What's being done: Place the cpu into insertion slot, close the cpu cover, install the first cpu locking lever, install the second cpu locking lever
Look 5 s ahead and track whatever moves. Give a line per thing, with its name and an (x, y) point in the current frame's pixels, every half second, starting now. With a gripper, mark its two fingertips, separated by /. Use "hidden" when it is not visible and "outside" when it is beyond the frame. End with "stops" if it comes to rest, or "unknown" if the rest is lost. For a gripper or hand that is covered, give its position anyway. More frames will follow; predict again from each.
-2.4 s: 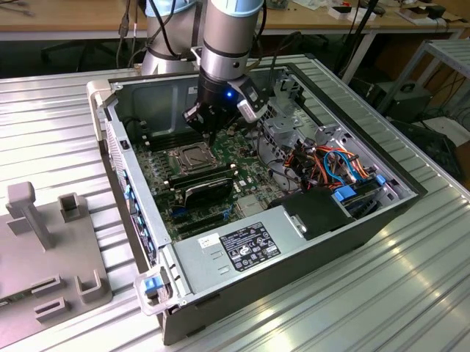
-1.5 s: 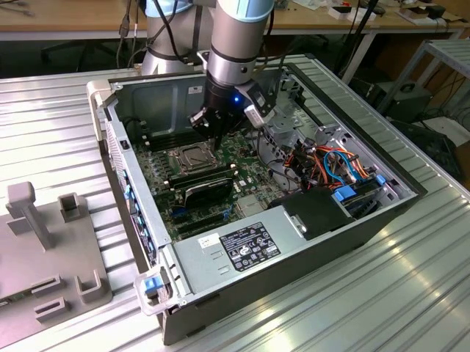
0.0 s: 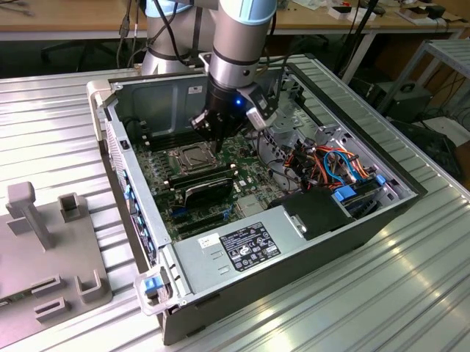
gripper: (216, 148)/(216, 148) (217, 149)/(216, 149) (217, 149)/(216, 149) (217, 149)/(216, 149) (218, 151)/(218, 151) (219, 154)/(219, 154) (205, 161)/(205, 161) (204, 162)/(204, 162) (206, 162)/(206, 162) (208, 165)/(208, 165) (207, 166)/(207, 166)

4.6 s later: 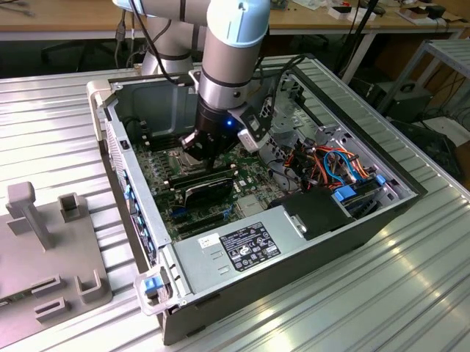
gripper: (208, 166)/(208, 166) (207, 166)/(207, 166) (202, 167)/(202, 167) (197, 168)/(197, 168) (191, 169)/(191, 170) (185, 171)/(185, 171) stops

